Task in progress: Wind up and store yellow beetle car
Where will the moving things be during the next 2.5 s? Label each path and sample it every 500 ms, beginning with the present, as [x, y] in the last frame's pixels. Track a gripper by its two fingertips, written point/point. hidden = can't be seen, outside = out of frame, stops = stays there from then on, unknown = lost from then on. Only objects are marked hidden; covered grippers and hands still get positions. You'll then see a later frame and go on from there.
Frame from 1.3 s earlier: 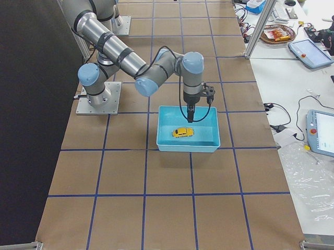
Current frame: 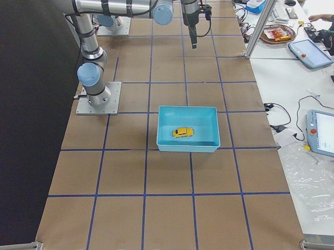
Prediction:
robot's right gripper: [193, 39]/[194, 49] [182, 31]/[182, 41] [177, 28]/[176, 38] [178, 30]/[178, 41] stops

